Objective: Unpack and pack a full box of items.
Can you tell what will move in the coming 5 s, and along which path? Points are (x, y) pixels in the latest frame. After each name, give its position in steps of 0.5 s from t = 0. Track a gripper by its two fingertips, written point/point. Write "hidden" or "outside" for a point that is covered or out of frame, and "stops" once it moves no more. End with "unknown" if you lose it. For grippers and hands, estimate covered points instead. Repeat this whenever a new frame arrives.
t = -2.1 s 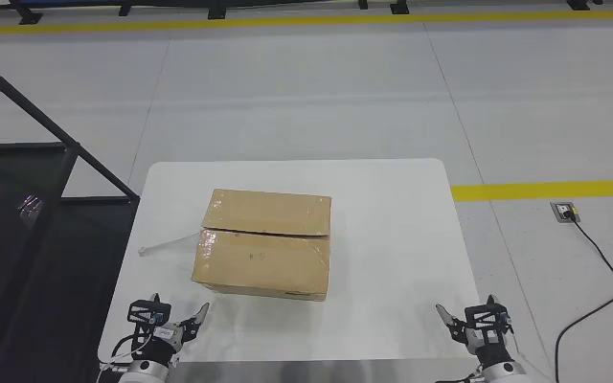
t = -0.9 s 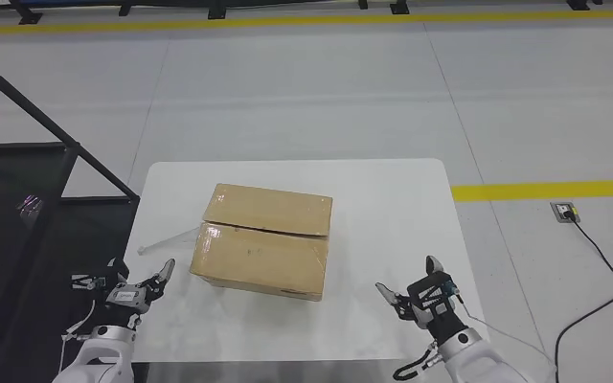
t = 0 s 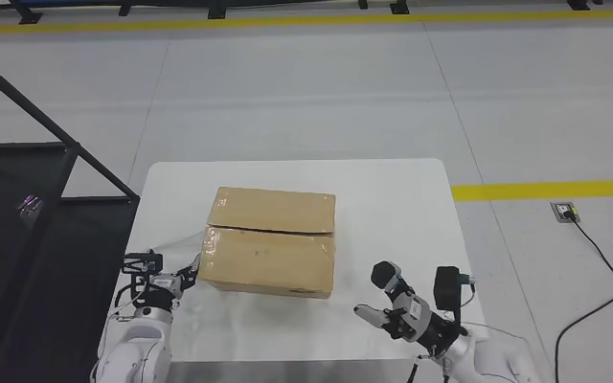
robot's left gripper: (147, 254)/(206, 255) (138, 264)/(198, 264) (133, 271)/(194, 270) (144, 266)/(203, 277) (177, 285)/(225, 320) (181, 285)/(229, 320) (189, 286)/(237, 322) (188, 290)/(236, 324) (184, 292)/(234, 326) (184, 292)/(233, 325) (180, 298)/(229, 330)
robot's right gripper: (356, 314)/(377, 266) (339, 253)/(354, 234) (336, 258)/(330, 238) (327, 366)/(318, 308) (316, 349)/(306, 297) (317, 327)/(303, 284) (305, 241)/(301, 251) (307, 192)/(306, 209) (293, 164)/(311, 176) (293, 159)/(307, 175) (306, 147)/(324, 174)

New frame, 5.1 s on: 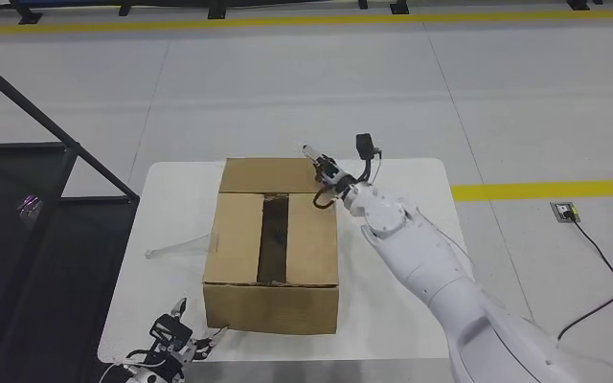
robot's left gripper: (179, 298)/(229, 329) (136, 293)/(196, 314) (126, 298)/(184, 314) (142, 288)/(202, 311) (145, 258)/(207, 271) (95, 277)/(158, 275) (106, 273)/(166, 273) (104, 265)/(160, 290) (210, 262)/(253, 291) (224, 261)/(261, 276) (276, 244)/(305, 241)
robot's right gripper: (304, 145)/(321, 171) (243, 193)/(270, 208) (231, 212)/(257, 233) (217, 196)/(236, 219) (196, 191)/(213, 212) (222, 190)/(229, 199) (239, 207)/(239, 201) (259, 206)/(250, 188) (321, 235)/(306, 202) (324, 236)/(310, 200) (395, 264)/(376, 214)

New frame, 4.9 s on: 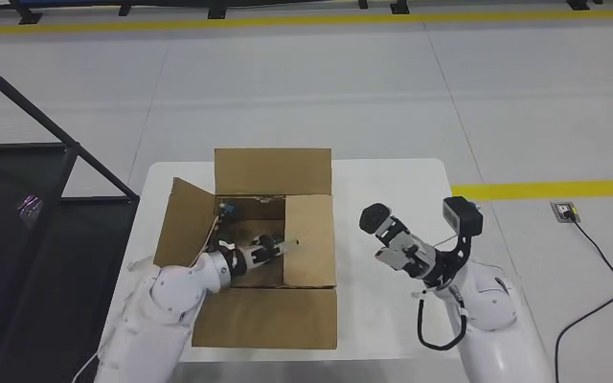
robot's left gripper: (268, 244)/(298, 242) (289, 243)/(312, 239) (301, 237)/(319, 241) (341, 230)/(372, 230) (353, 232)/(386, 230) (287, 212)/(308, 217) (148, 234)/(139, 233) (150, 253)/(141, 256) (150, 254)/(141, 255) (138, 262)/(126, 261) (134, 265)/(120, 264)
robot's right gripper: (381, 258)/(365, 210) (405, 272)/(385, 219) (410, 273)/(389, 216) (450, 287)/(426, 228) (432, 292)/(423, 223) (358, 247)/(393, 193) (274, 243)/(311, 198) (279, 252)/(319, 218) (279, 261)/(316, 223) (278, 276)/(307, 239) (287, 268)/(303, 252)

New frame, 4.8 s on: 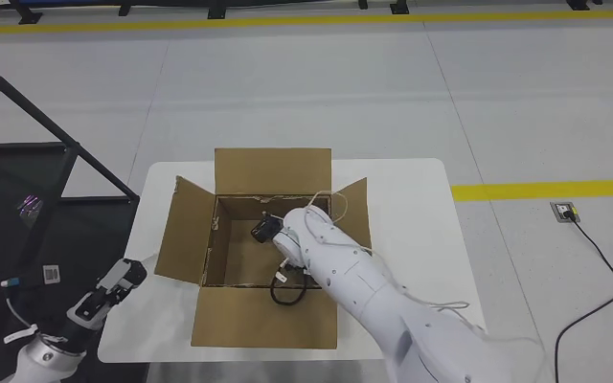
green-handled ratchet wrench: hidden hidden hidden hidden hidden hidden hidden hidden (285, 241) (323, 227) (415, 217)
robot's left gripper: (137, 264)/(123, 264) (130, 265)/(115, 263) (132, 263)/(117, 261) (131, 263)/(118, 260) (133, 265)/(118, 262) (133, 265)/(119, 263) (134, 266)/(122, 263) (134, 266)/(122, 263) (138, 265)/(125, 262) (150, 260)/(138, 259) (155, 262)/(141, 261)
robot's right gripper: (286, 270)/(304, 250) (285, 267)/(305, 249) (290, 263)/(309, 251) (295, 262)/(313, 250) (289, 263)/(310, 247) (279, 270)/(318, 240) (288, 266)/(310, 250) (297, 252)/(297, 252) (267, 241)/(268, 240) (303, 250)/(304, 249) (428, 218)/(429, 218)

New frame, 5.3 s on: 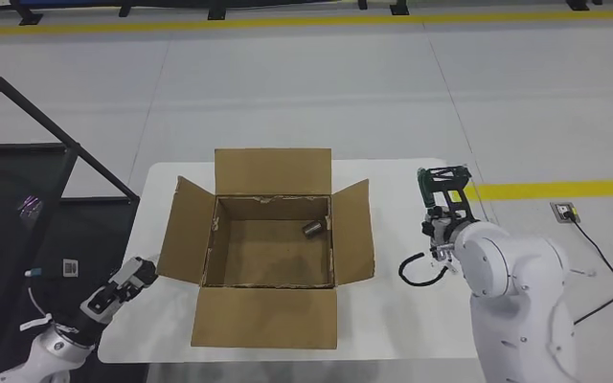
green-handled ratchet wrench: (436, 218) (424, 223) (426, 231) stops
robot's left gripper: (150, 264)/(135, 260) (154, 260)/(142, 257) (139, 257)/(119, 255) (139, 257)/(119, 255) (139, 257)/(119, 255) (139, 257)/(119, 255) (137, 256)/(118, 254) (133, 256)/(130, 251) (133, 255)/(132, 250) (136, 255)/(141, 249) (151, 252)/(165, 244)
robot's right gripper: (428, 217)/(428, 217) (421, 224)/(421, 224) (424, 230)/(424, 230) (421, 233)/(426, 234) (416, 227)/(429, 229) (408, 192)/(429, 192) (330, 204)/(387, 178) (285, 212)/(341, 178) (273, 228)/(321, 196) (273, 239)/(318, 210) (278, 244)/(320, 219)

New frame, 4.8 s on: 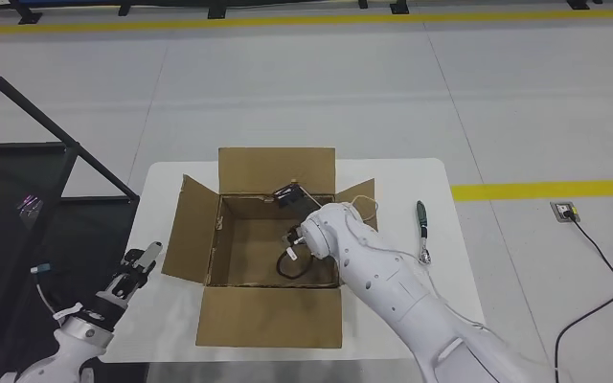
robot's left gripper: (142, 255)/(158, 245) (162, 249)/(172, 245) (165, 250)/(173, 246) (171, 251)/(181, 248) (179, 249)/(180, 249) (176, 253)/(177, 253) (178, 258)/(179, 258) (177, 257)/(178, 258) (177, 255)/(177, 255) (166, 255)/(187, 258) (155, 257)/(188, 263)
robot's right gripper: (280, 242)/(324, 218) (282, 247)/(324, 221) (284, 247)/(327, 222) (283, 243)/(327, 220) (286, 245)/(329, 223) (274, 256)/(313, 227) (279, 250)/(320, 223) (260, 246)/(297, 212) (251, 231)/(290, 190) (268, 235)/(313, 195) (326, 210)/(374, 185)

